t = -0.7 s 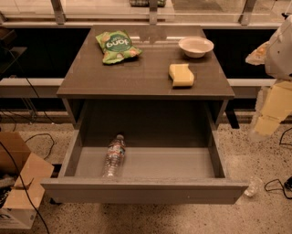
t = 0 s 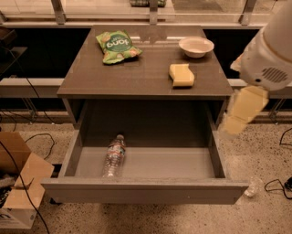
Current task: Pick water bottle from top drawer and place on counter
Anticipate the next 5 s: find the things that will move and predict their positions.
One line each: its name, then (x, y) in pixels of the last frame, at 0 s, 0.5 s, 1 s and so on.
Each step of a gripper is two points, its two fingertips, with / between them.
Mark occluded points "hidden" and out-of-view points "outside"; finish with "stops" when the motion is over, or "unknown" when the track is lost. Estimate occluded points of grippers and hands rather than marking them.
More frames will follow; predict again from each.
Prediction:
robot gripper with yellow fingers: (227, 134)/(232, 67) (191, 134)/(211, 77) (170, 137)/(197, 87) (155, 140)/(186, 97) (140, 143)/(176, 107) (132, 145)/(170, 119) (122, 147)/(167, 128) (114, 146)/(158, 135) (104, 147)/(149, 140) (100, 150)/(143, 144) (107, 154)/(143, 144)

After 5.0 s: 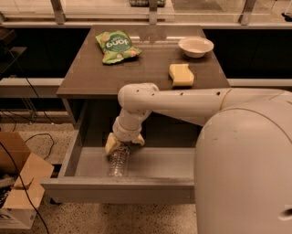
clear plastic water bottle: (120, 155) (127, 153) (134, 151) (143, 145) (155, 132) (166, 115) (169, 91) (167, 74) (159, 69) (156, 65) (152, 63)
robot gripper with yellow fingers: (107, 154)/(143, 144) (115, 148)/(144, 141) (122, 143)/(145, 138) (130, 136)/(148, 131) (140, 123)/(155, 117) (148, 107)/(162, 100) (151, 85)/(166, 77) (149, 69)/(166, 62) (143, 63)/(159, 57) (140, 60)/(156, 54) (136, 58)/(151, 52)

